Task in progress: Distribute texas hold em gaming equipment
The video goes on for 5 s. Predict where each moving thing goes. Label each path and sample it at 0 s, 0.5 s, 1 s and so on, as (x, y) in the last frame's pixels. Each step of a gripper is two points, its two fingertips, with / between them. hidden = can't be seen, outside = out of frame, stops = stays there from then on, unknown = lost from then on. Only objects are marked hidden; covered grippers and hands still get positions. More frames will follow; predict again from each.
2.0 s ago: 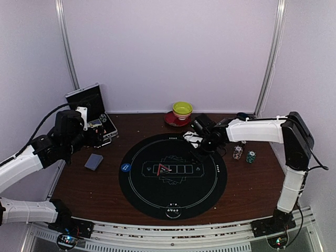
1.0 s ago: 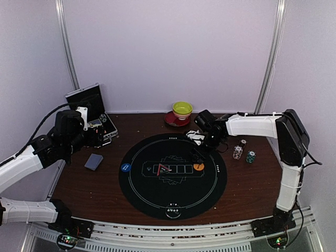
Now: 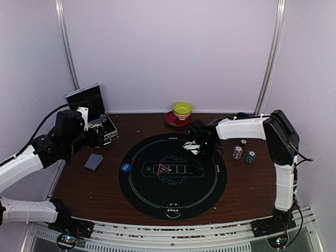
robot's right gripper: (194, 172)/(202, 162) (194, 171)/(201, 163) (194, 171)/(200, 163) (199, 167)/(205, 160) (216, 169)/(223, 162) (217, 169)/(223, 162) (217, 170)/(223, 163) (214, 171)/(225, 159) (175, 164)/(184, 146) (157, 176)/(166, 159) (157, 175)/(167, 161)

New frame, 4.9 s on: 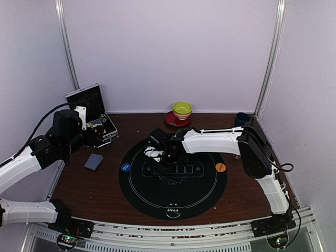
robot's left gripper: (81, 126)/(103, 128) (82, 126)/(103, 129) (82, 126)/(103, 129) (82, 126)/(103, 129) (82, 126)/(103, 129) (81, 126)/(103, 128) (81, 126)/(103, 128) (78, 126)/(100, 128) (72, 132)/(94, 134) (73, 136)/(94, 138) (74, 137)/(95, 139)
robot's right gripper: (157, 177)/(167, 161) (163, 167)/(173, 156) (182, 156)/(194, 145) (185, 166)/(195, 151) (190, 163)/(200, 147) (192, 152)/(204, 138) (197, 150)/(209, 135) (198, 139)/(211, 124) (227, 135)/(243, 125) (238, 141)/(253, 133) (235, 149)/(248, 142)

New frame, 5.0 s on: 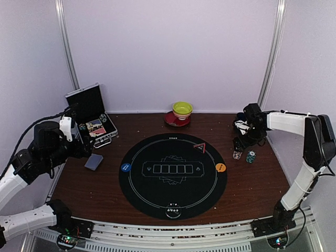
robot's left gripper: (74, 137)/(95, 139) (74, 137)/(94, 139) (74, 137)/(94, 139) (73, 137)/(94, 139) (73, 137)/(94, 139) (74, 137)/(94, 139) (74, 137)/(94, 139) (72, 136)/(92, 138) (68, 136)/(88, 136) (66, 134)/(86, 134) (65, 134)/(86, 134)
robot's right gripper: (235, 149)/(248, 142) (234, 152)/(246, 145) (232, 151)/(243, 146) (233, 151)/(242, 146) (234, 151)/(242, 146) (235, 150)/(241, 147) (236, 147)/(242, 144) (219, 138)/(225, 134) (158, 141)/(163, 135) (137, 157)/(142, 150) (136, 160)/(141, 154)

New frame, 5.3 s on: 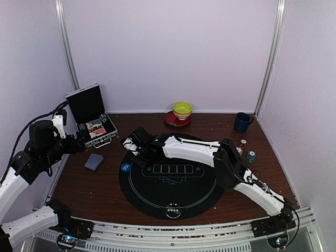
robot's left gripper: (66, 135)/(86, 134) (75, 137)/(94, 139) (105, 128)/(124, 133) (133, 146)/(149, 156) (130, 150)/(144, 159) (129, 153)/(142, 162) (129, 154)/(142, 162) (129, 154)/(140, 161) (127, 153)/(137, 159) (126, 152)/(136, 158) (124, 152)/(135, 157)
robot's right gripper: (136, 161)/(140, 155) (133, 163)/(143, 149) (157, 130)/(172, 113) (207, 140)/(222, 126) (205, 142)/(219, 128) stops

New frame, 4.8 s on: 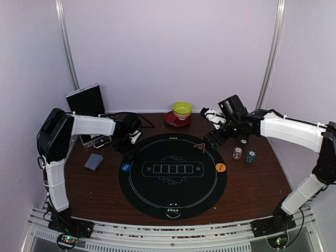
red and black triangular marker: (201, 148) (201, 148) (201, 148) (201, 148) (201, 148) (198, 145) (196, 143) (196, 143) (183, 143) stops
robot's left gripper: (125, 152)/(135, 158) (123, 150)/(136, 158) (131, 136)/(148, 146) (117, 136)/(135, 146) (114, 134)/(133, 144) (113, 133)/(132, 144) stops
robot's right gripper: (204, 141)/(219, 127) (205, 141)/(219, 127) (217, 134)/(232, 123) (226, 136)/(241, 126) (209, 147)/(222, 134) (204, 150)/(215, 136) (201, 146)/(212, 131) (204, 142)/(215, 129) (189, 141)/(201, 128) (211, 125)/(226, 112) (233, 146)/(248, 137)

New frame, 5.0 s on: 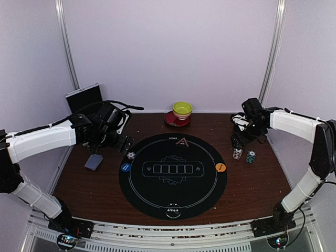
small stack of white patterned poker chips: (238, 151) (238, 151) (238, 151) hidden hidden hidden hidden hidden (225, 154) hidden hidden
robot's right gripper: (233, 146)/(247, 137) (231, 147)/(244, 140) (233, 151)/(245, 145) (234, 152)/(244, 147) (234, 153)/(242, 149) (235, 153)/(242, 149) (235, 152)/(241, 149) (236, 147)/(242, 144) (220, 158)/(225, 153) (217, 174)/(220, 167) (219, 179)/(222, 172)

